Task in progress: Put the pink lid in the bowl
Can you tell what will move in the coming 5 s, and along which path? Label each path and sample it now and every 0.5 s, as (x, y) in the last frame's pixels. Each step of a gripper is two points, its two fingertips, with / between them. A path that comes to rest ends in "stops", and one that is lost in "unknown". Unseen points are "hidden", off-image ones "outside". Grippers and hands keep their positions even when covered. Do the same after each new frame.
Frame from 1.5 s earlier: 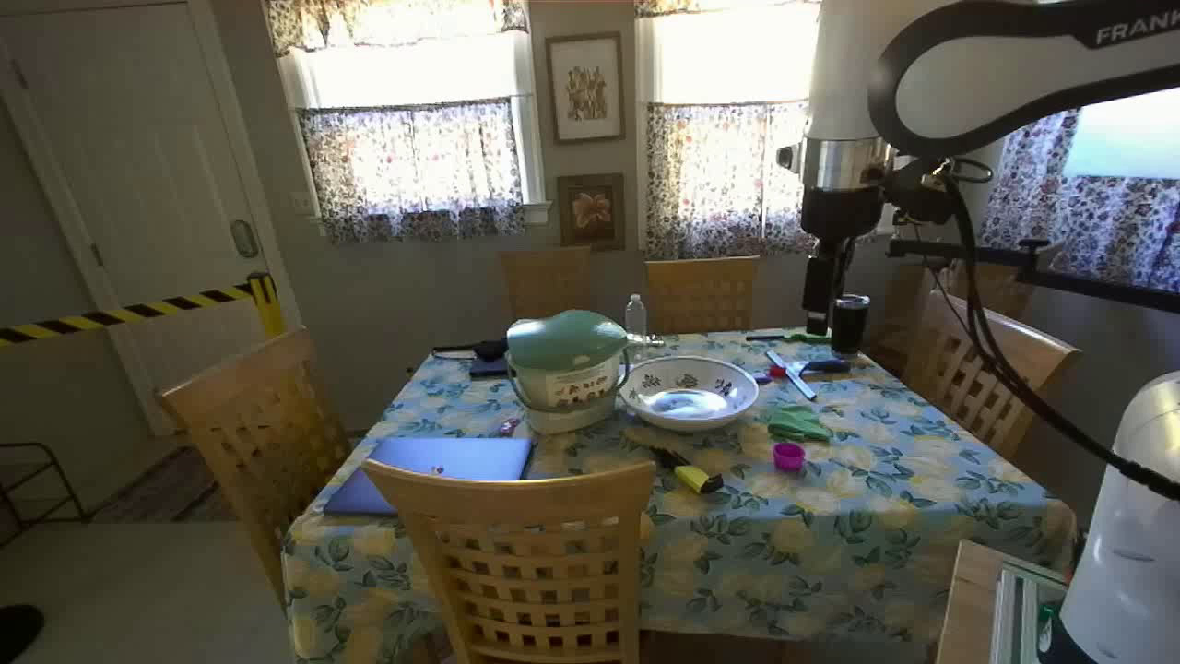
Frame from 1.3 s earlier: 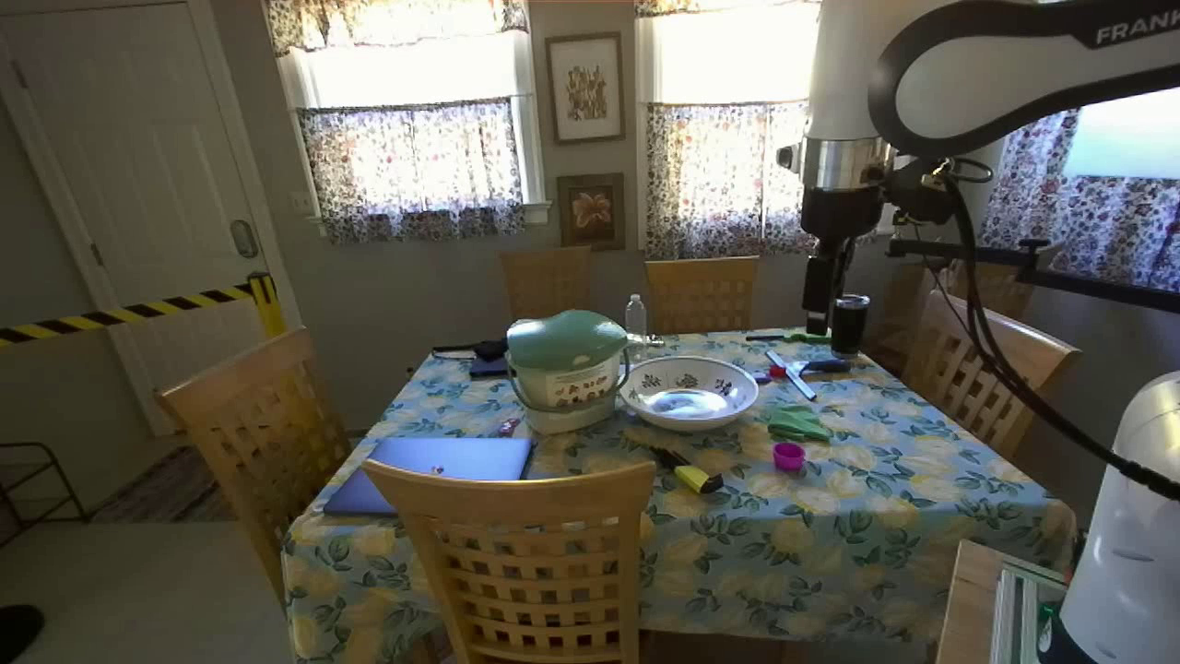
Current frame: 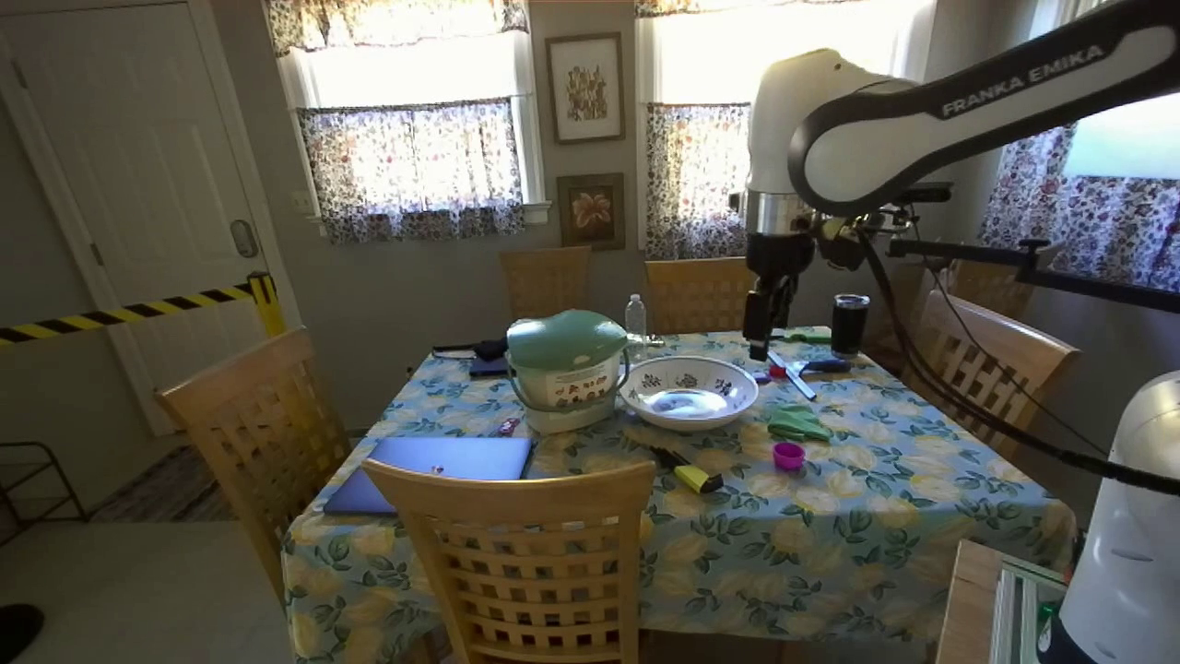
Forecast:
pink lid: (789, 456) (789, 456) (789, 456) (789, 456) (789, 456) (789, 456) (789, 456) (787, 456) (777, 458) (785, 444) (786, 409)
gripper: (778, 326)/(759, 356) (769, 375)/(743, 397) (761, 406)/(727, 417) (758, 404)/(724, 415) (775, 425)/(737, 431) (791, 432)/(750, 432) (785, 439)/(744, 439) (779, 451)/(743, 451) (771, 461)/(751, 461) (765, 454)/(762, 455) (804, 399)/(802, 399)

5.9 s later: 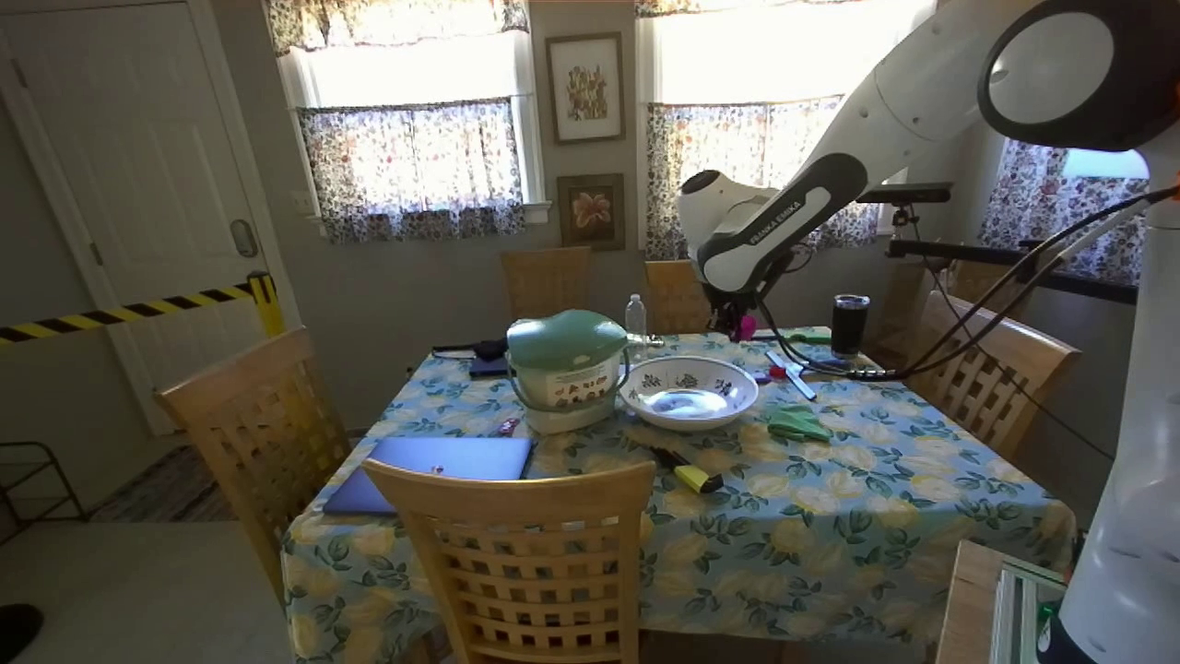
pink lid: (743, 326) (740, 326) (719, 342) (696, 358) (692, 374) (695, 384) (688, 386) (683, 393) stops
gripper: (738, 335)/(736, 337) (734, 335)/(732, 337) (701, 338)/(699, 340) (684, 365)/(683, 367) (692, 379)/(691, 380) (698, 392)/(697, 393) (686, 392)/(685, 393) (682, 394)/(681, 395) (680, 381)/(672, 394) (692, 332)/(675, 353) (727, 294)/(709, 314)

